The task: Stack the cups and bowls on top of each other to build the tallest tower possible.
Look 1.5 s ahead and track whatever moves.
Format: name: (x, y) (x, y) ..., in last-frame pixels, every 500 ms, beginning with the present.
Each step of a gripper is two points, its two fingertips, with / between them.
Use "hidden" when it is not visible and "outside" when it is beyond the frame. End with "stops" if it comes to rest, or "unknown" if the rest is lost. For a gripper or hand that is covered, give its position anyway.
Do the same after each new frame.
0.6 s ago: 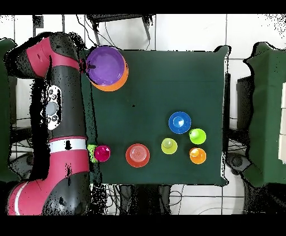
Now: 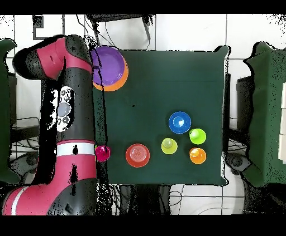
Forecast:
black robot gripper: (98, 67)/(87, 68) (99, 68)/(87, 69) (103, 66)/(91, 67) (110, 62)/(97, 63)

